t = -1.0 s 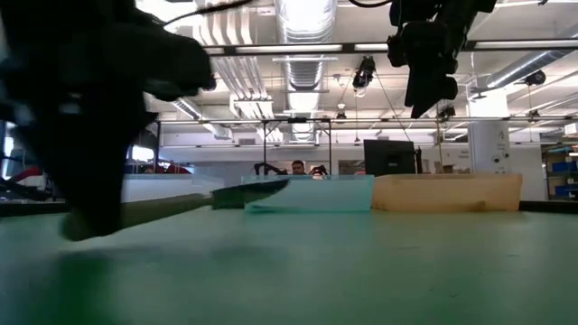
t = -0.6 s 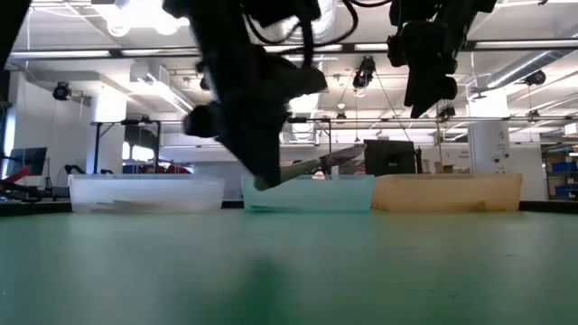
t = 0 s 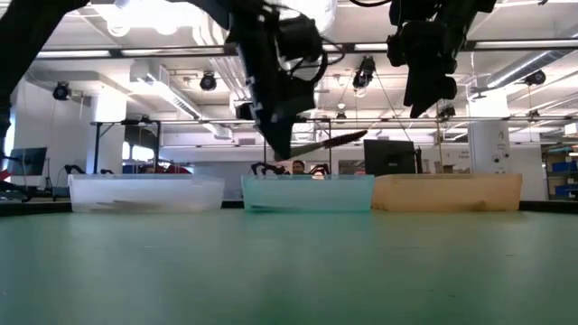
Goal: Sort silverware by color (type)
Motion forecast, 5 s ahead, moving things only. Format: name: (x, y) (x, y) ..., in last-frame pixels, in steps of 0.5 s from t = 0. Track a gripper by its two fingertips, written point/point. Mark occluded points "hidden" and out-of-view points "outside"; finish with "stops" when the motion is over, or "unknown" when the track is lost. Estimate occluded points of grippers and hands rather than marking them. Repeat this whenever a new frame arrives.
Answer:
knife with pale green handle: (320, 145) (306, 183) (299, 206) stops
robot's left gripper: (286, 157)/(287, 157) (268, 167)/(269, 168) (283, 152)/(283, 150) (255, 126)/(255, 124) (215, 106)/(217, 105) (176, 121)/(180, 118) (173, 129)/(176, 126) (166, 104)/(169, 100) (156, 78)/(159, 75) (150, 67)/(152, 63) (135, 47)/(137, 43)
robot's right gripper: (402, 102)/(407, 113) (402, 102)/(407, 113) (401, 101)/(407, 113) (401, 101)/(407, 113) (401, 101)/(407, 113) (401, 101)/(406, 113) (401, 101)/(406, 112) (428, 100)/(405, 103) (427, 98)/(401, 96) (452, 81)/(432, 69) (491, 138)/(468, 122)

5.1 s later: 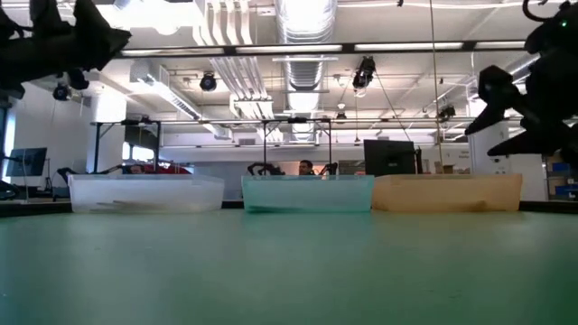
robot's left gripper: (130, 41)/(132, 36) (111, 22)/(113, 16) (117, 27)/(119, 22) (122, 32)/(124, 27) (127, 38)/(129, 33) (132, 43)/(134, 39) (138, 50)/(140, 46) (142, 57)/(145, 53) (148, 65)/(150, 61) (152, 73)/(155, 69) (156, 80)/(159, 76)

